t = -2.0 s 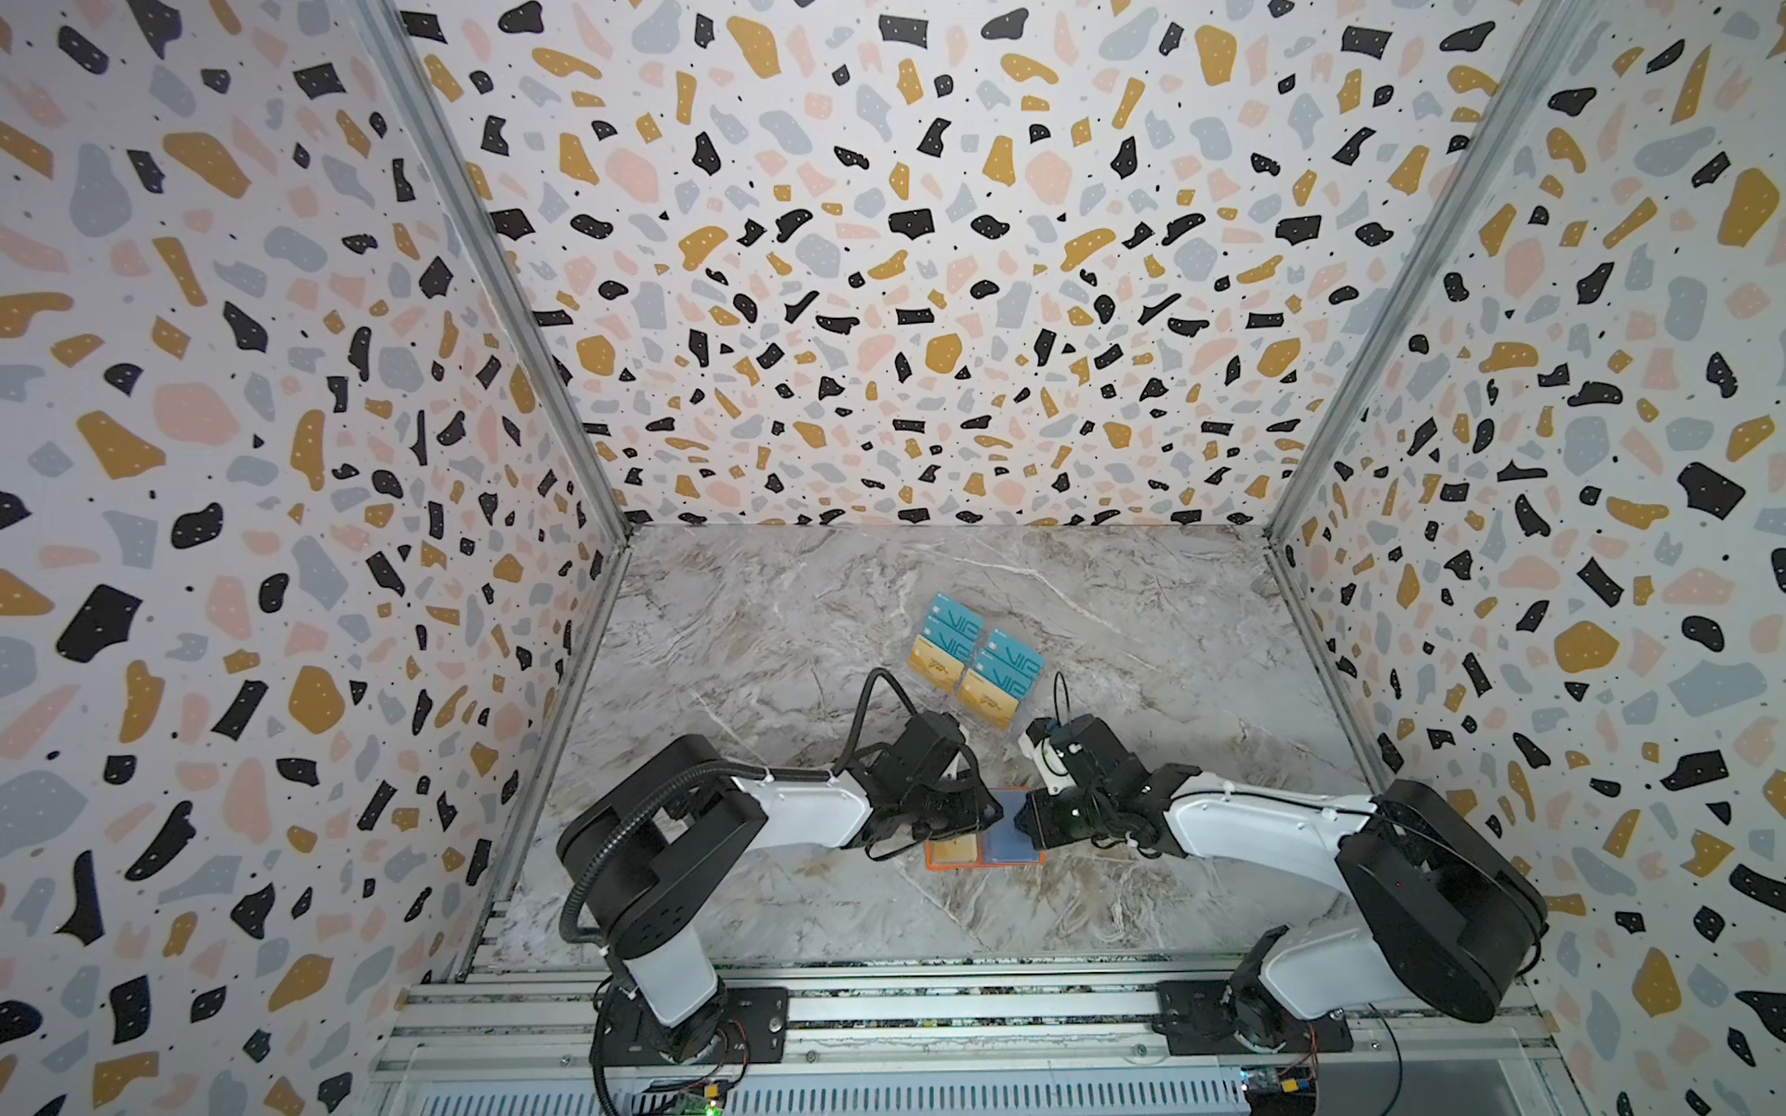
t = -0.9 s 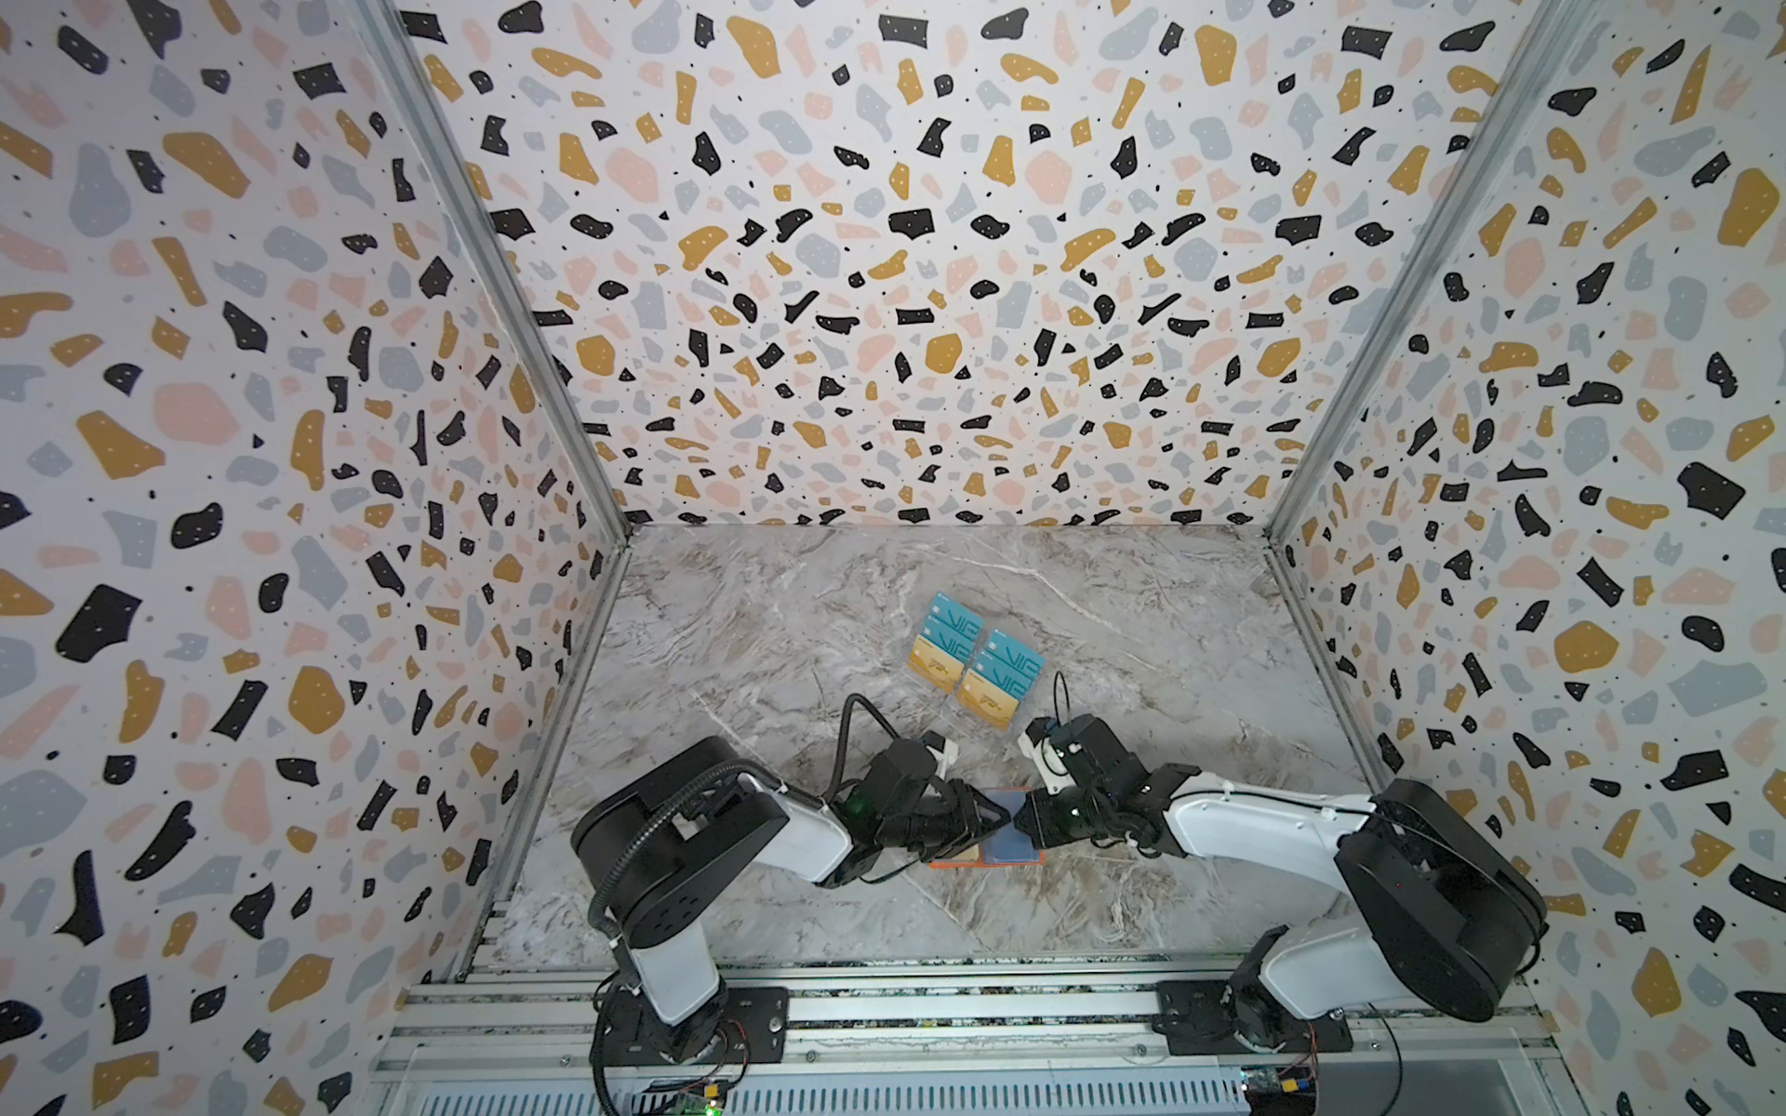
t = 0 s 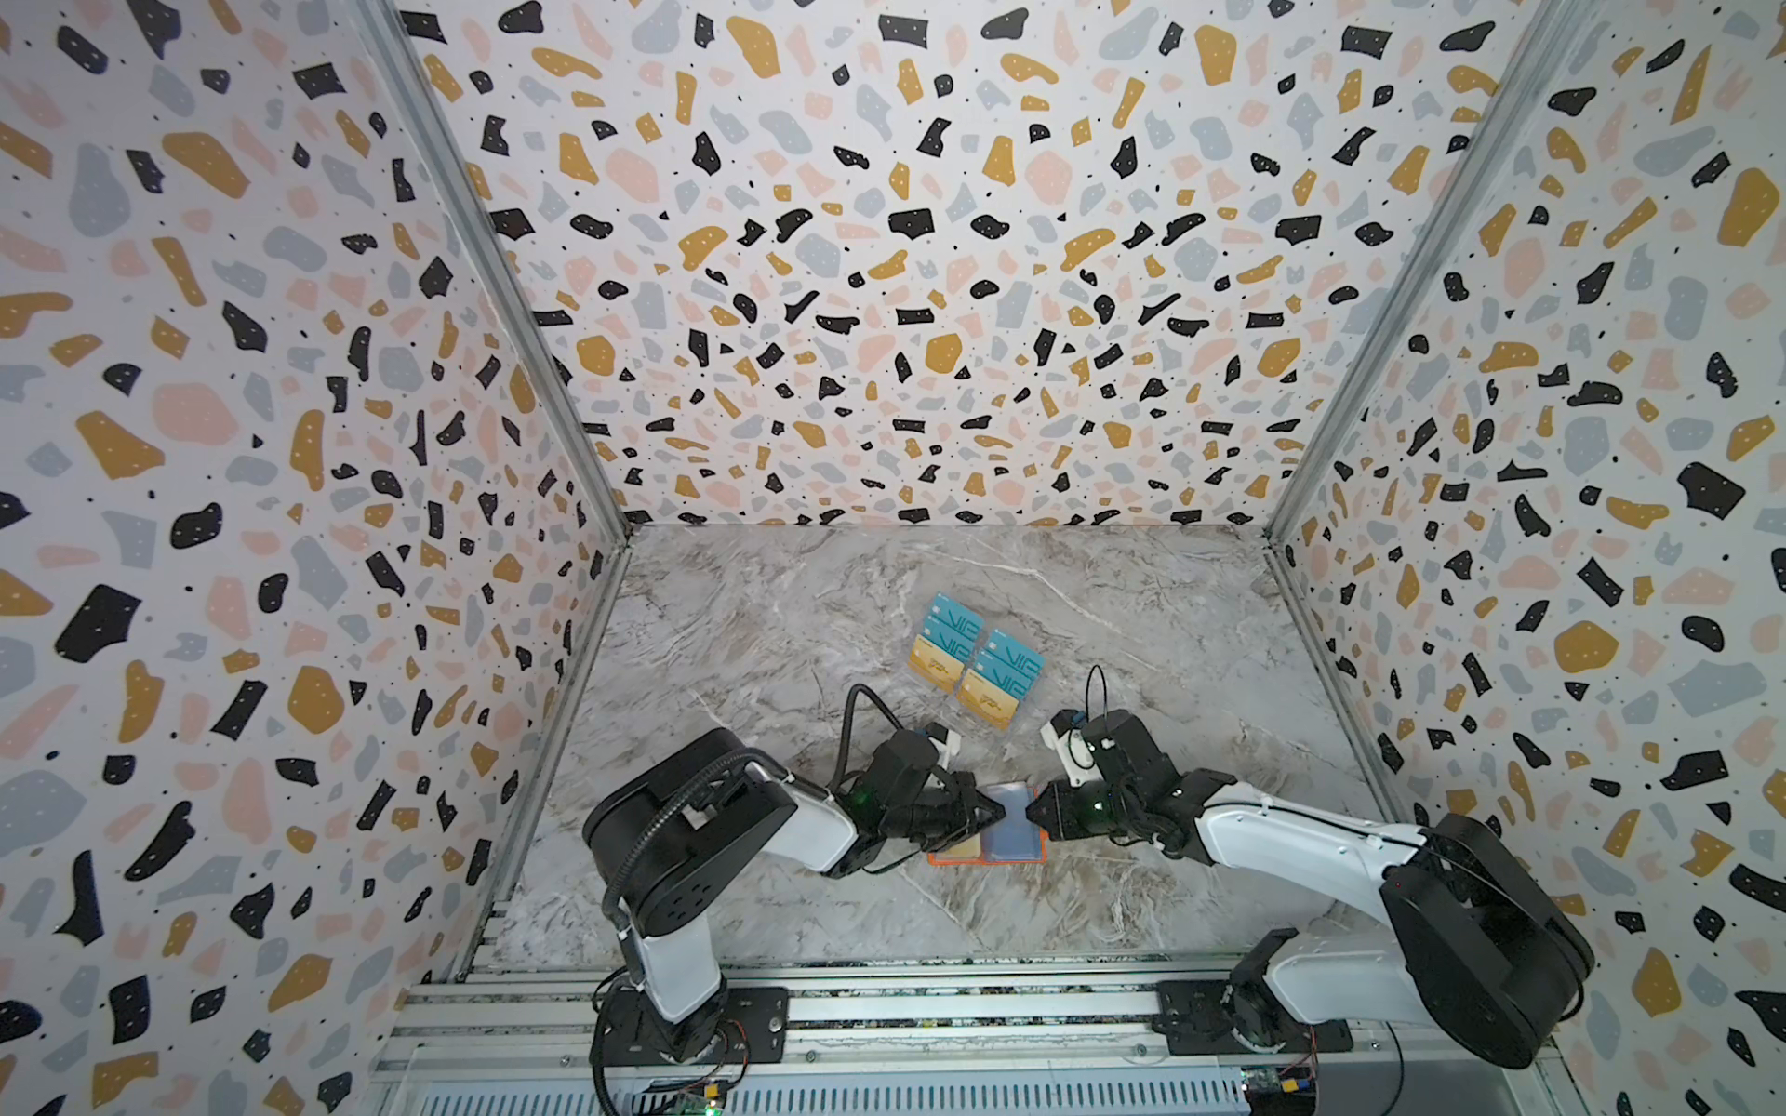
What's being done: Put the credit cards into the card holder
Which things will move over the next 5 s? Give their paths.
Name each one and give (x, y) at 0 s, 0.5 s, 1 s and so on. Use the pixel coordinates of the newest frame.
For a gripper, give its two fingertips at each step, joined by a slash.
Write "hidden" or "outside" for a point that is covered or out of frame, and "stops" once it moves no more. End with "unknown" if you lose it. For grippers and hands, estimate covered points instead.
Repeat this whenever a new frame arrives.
robot's left gripper: (1003, 812)/(1003, 812) (997, 813)/(997, 812) (995, 814)/(996, 814) (980, 816)/(1008, 801) (932, 786)/(963, 777) (931, 806)/(949, 801) (938, 814)/(954, 811) stops
robot's right gripper: (1027, 810)/(1031, 810) (1027, 811)/(1031, 811) (1012, 814)/(1016, 813) (1006, 820)/(1009, 820) (982, 821)/(986, 820) (961, 827)/(966, 826) (954, 797)/(959, 796) (946, 659)/(962, 651) (968, 666)/(983, 658) (970, 683)/(985, 674) (974, 681)/(981, 677)

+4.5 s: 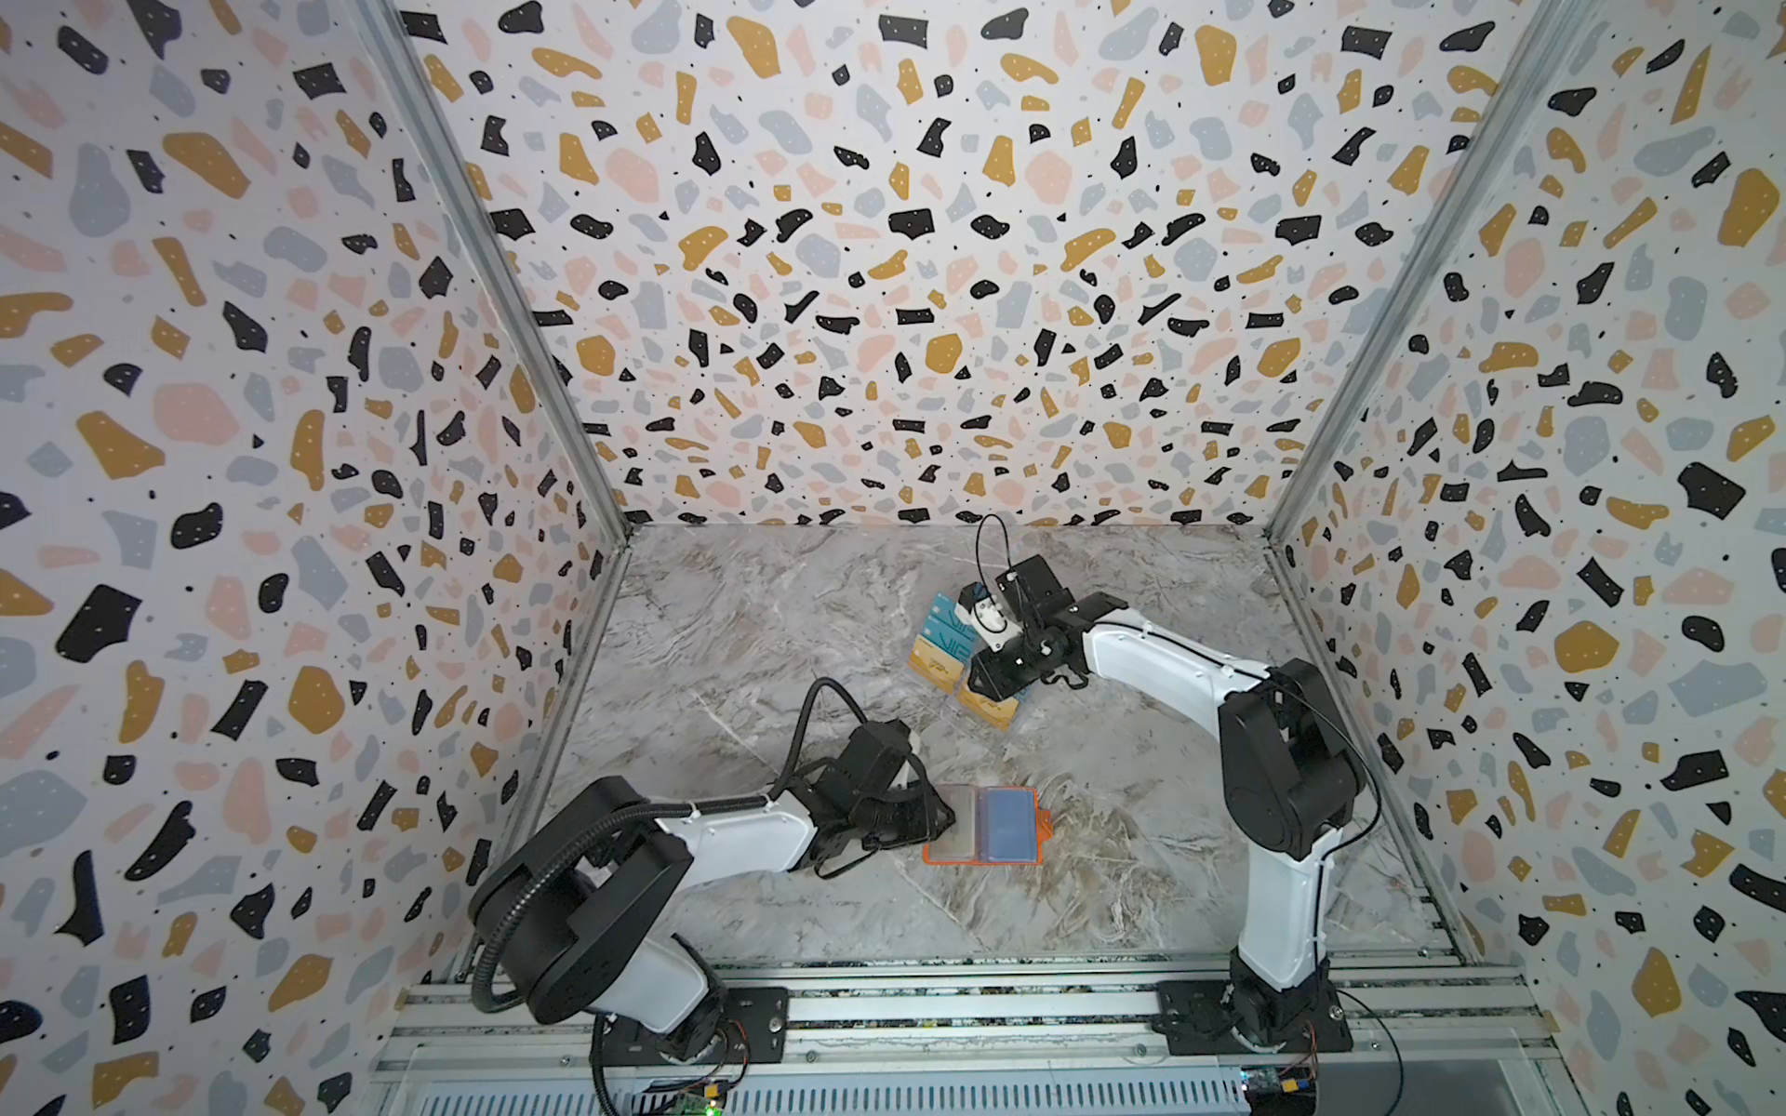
yellow credit card: (988, 697) (988, 697) (988, 697) (986, 697) (985, 697) (983, 677) (996, 734) (1007, 800) (1006, 814) stops
robot's right gripper: (970, 682)/(986, 673) (974, 681)/(981, 677) (972, 677)/(976, 675) (969, 685)/(976, 681) (973, 683)/(974, 683) (971, 666)/(972, 666) (1000, 698)/(1000, 698) (1013, 804)/(1013, 804) stops

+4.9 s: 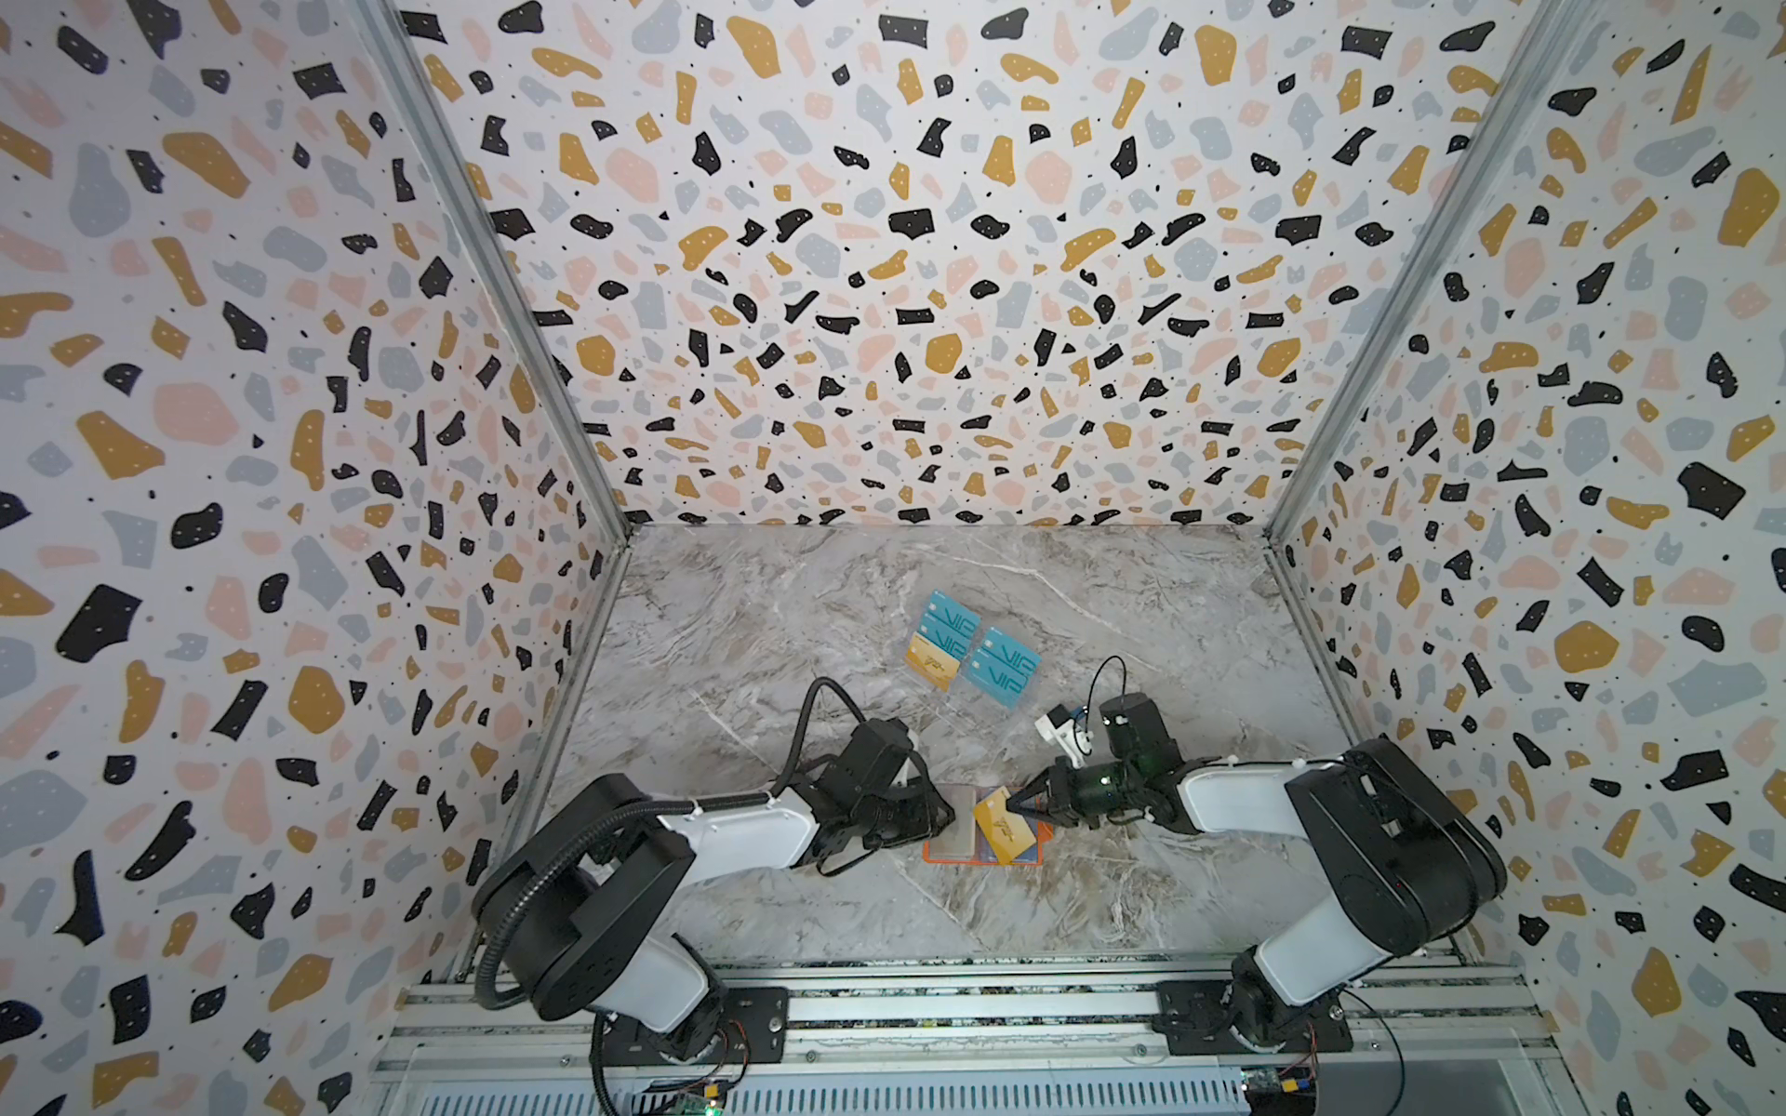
yellow credit card: (1005, 826) (997, 823) (990, 821) (984, 818) (977, 819) (972, 826) (972, 826) (963, 828) (952, 837) stops
robot's right gripper: (1010, 802)/(1011, 802) (996, 801)/(996, 801) (997, 804)/(998, 805) (997, 800)/(998, 800) (991, 800)/(991, 800) (981, 807)/(987, 812) (979, 805)/(1002, 812) (956, 823)/(981, 826) (942, 838)/(968, 841) stops

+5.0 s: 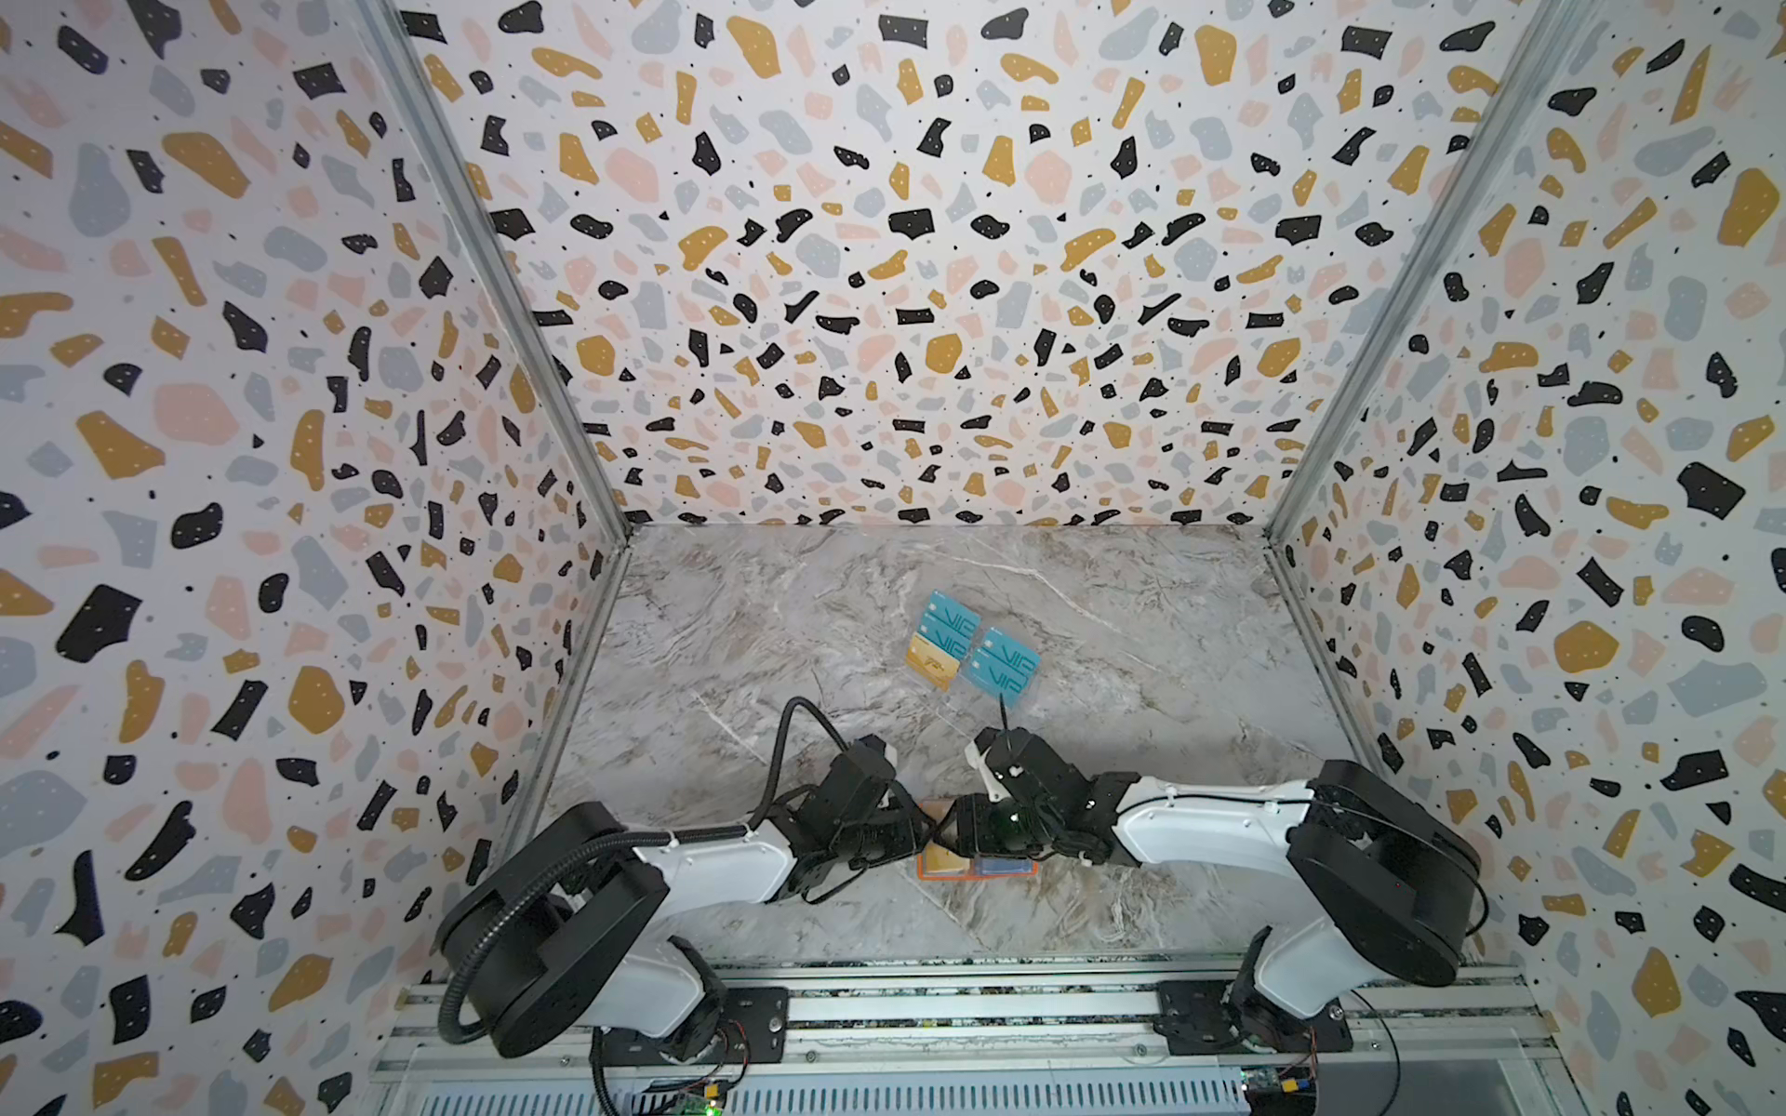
robot's left gripper: (922, 832)/(935, 828) (924, 818)/(942, 813) (932, 808)/(952, 805) (974, 821)/(994, 818) (981, 829)/(1001, 826) stops
robot's right gripper: (934, 835)/(963, 838) (971, 810)/(997, 812) (991, 817)/(998, 817) (1005, 841)/(1010, 840) (1006, 840)/(1010, 839) (1006, 840)/(1010, 839) (1005, 838)/(1009, 838) (1020, 821)/(1023, 821) (1033, 828)/(1036, 829) (1022, 831)/(1025, 831) (1008, 833)/(1011, 833)

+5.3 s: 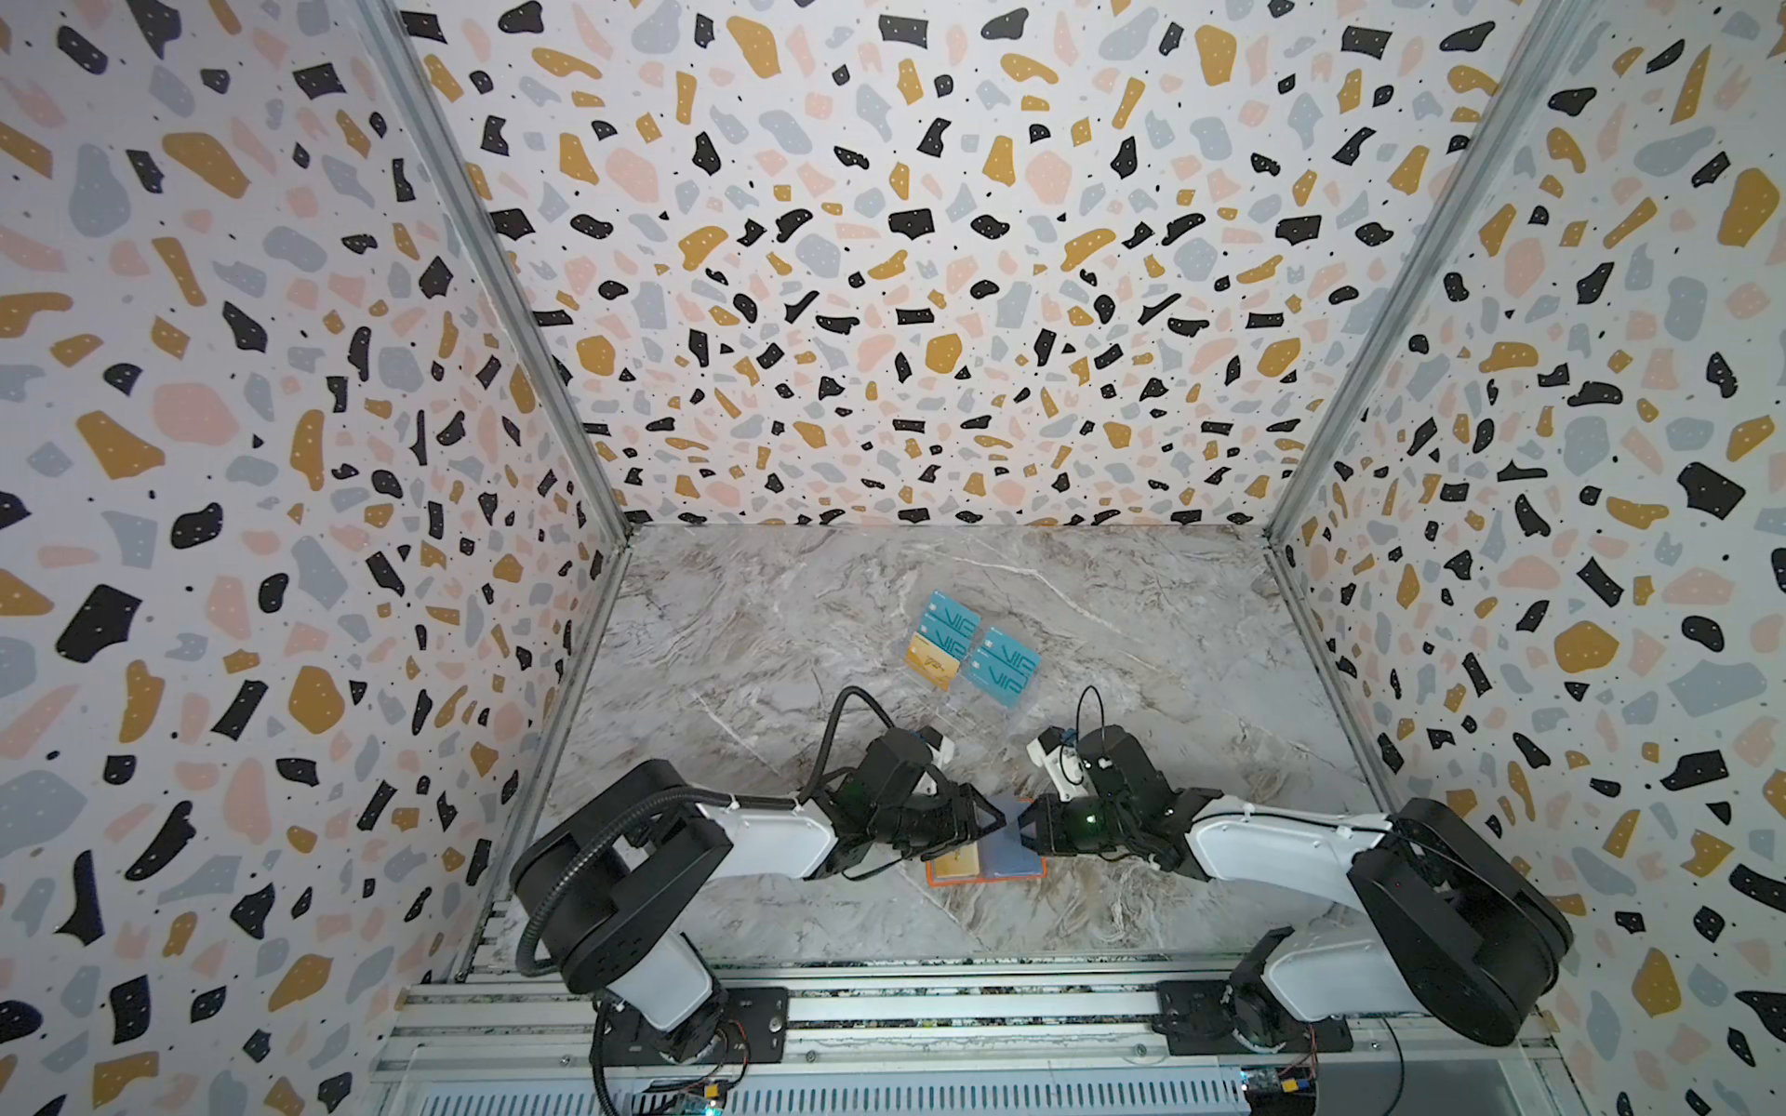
robot's left gripper: (975, 833)/(1004, 822) (947, 811)/(980, 801) (887, 786)/(912, 776) (906, 806)/(931, 798) (946, 825)/(967, 817) (942, 835)/(962, 828) (935, 826)/(959, 820) (917, 802)/(940, 794) (903, 811)/(926, 803) stops
robot's right gripper: (1005, 832)/(1008, 832) (1001, 829)/(1005, 829) (986, 842)/(991, 841) (963, 847)/(968, 846) (957, 836)/(962, 836) (983, 781)/(987, 781) (945, 700)/(952, 699) (921, 636)/(933, 631) (918, 645)/(931, 639) stops

